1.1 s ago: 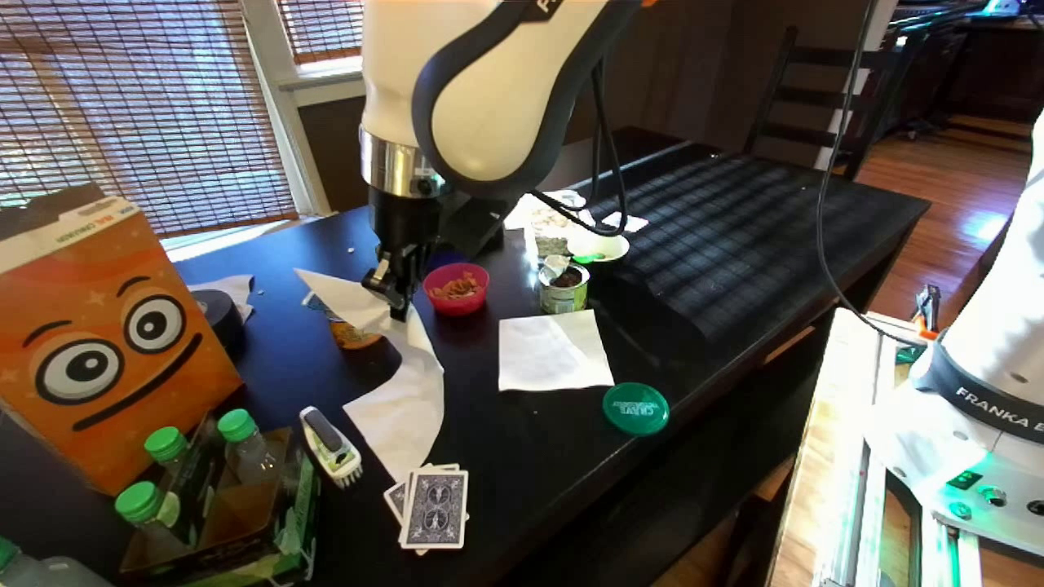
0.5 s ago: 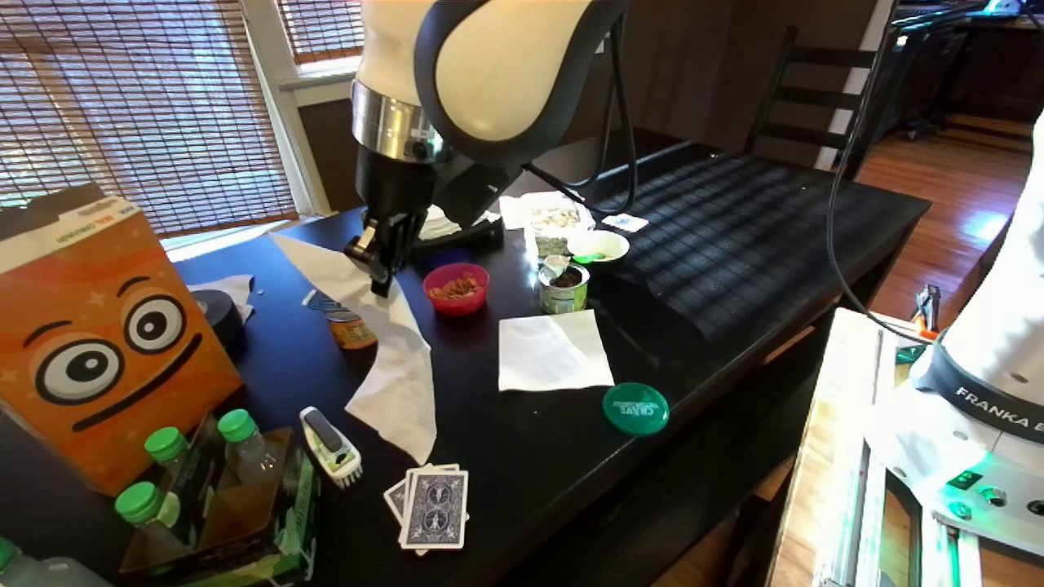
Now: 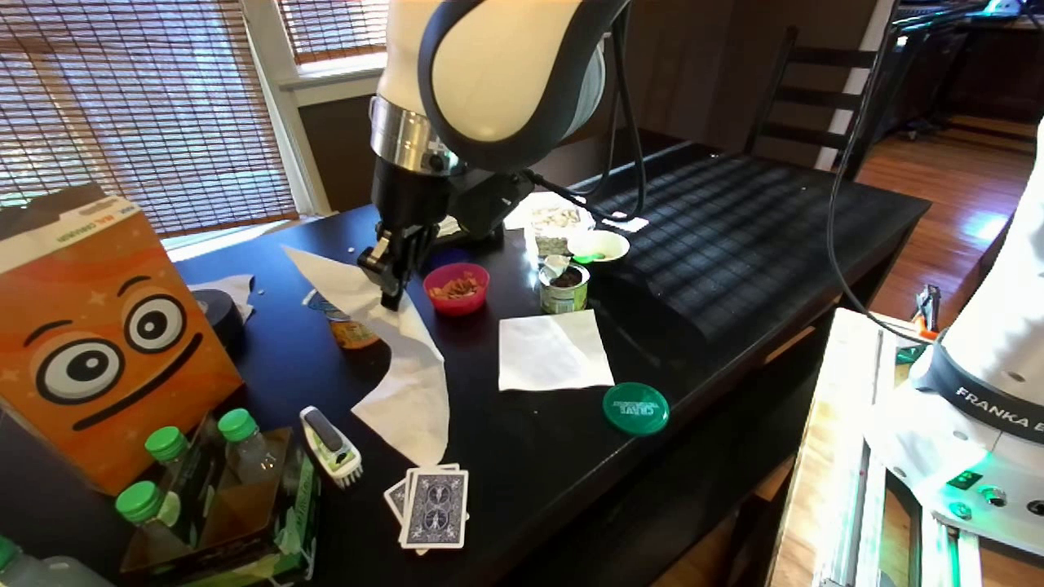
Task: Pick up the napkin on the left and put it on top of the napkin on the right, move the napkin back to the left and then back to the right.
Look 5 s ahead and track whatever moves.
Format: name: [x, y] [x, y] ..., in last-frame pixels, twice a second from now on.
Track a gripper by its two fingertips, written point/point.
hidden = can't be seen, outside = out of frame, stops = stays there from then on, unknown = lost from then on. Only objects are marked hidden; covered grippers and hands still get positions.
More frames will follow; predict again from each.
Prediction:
white paper napkin: [395, 354] [392, 349] [385, 340] [367, 316] [374, 296] [437, 294] [502, 297] [545, 317] [561, 341] [564, 362] [564, 362]
gripper: [390, 303]/[389, 304] [381, 292]/[381, 292] [386, 295]/[385, 296] [364, 273]/[363, 273] [368, 249]/[367, 250] [440, 249]/[439, 249] [504, 246]/[504, 246] [547, 260]/[546, 261] [576, 271]/[564, 289] [540, 258]/[512, 300] [465, 290]/[433, 339]

